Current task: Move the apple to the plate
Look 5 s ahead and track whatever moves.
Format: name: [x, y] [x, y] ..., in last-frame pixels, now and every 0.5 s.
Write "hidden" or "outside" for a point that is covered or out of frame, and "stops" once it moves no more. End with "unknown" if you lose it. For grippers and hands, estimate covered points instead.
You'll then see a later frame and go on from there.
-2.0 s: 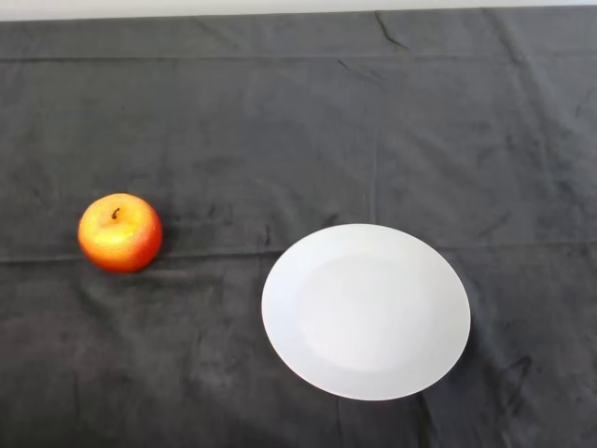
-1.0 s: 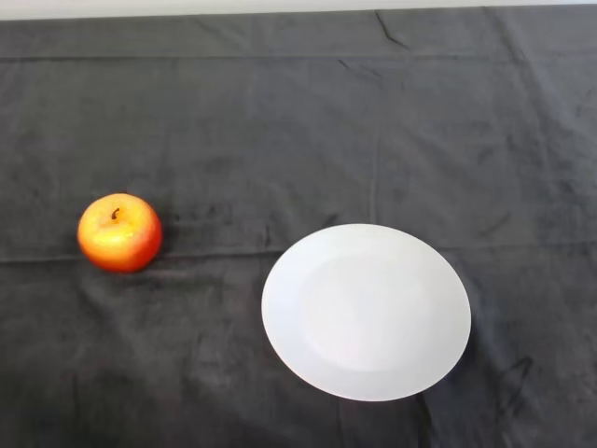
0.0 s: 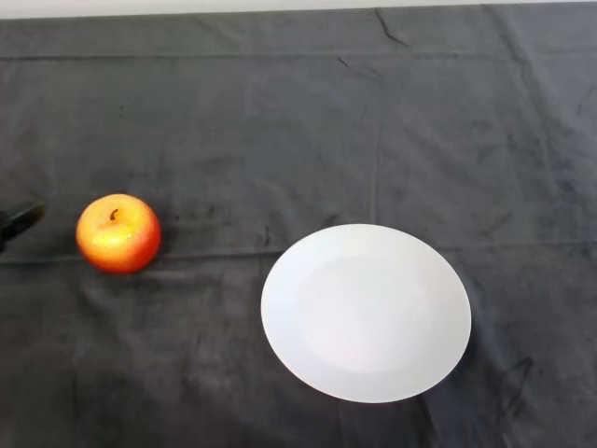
red-yellow apple: [118, 233] [118, 233] [118, 233] [118, 233] [134, 230] [147, 232] [142, 231] [141, 224] [166, 191] [220, 190] [298, 203]
robot's left hand: outside [23, 165] [79, 175] [121, 192] [146, 222] [158, 232] [157, 232] [163, 233] [194, 208] [246, 206] [320, 222]

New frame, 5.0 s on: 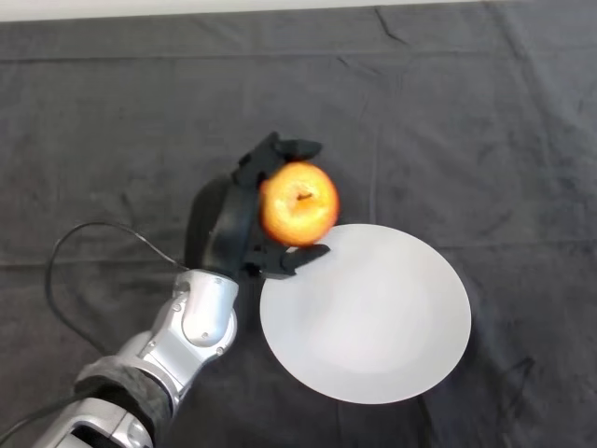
red-yellow apple: [298, 203] [357, 239] [380, 274] [397, 277] [411, 254] [390, 264] stops
robot's left hand: [320, 222] [376, 260] [396, 297] [410, 302] [406, 255] [390, 245] [325, 221] [272, 198] [206, 174] [129, 149] [3, 167]

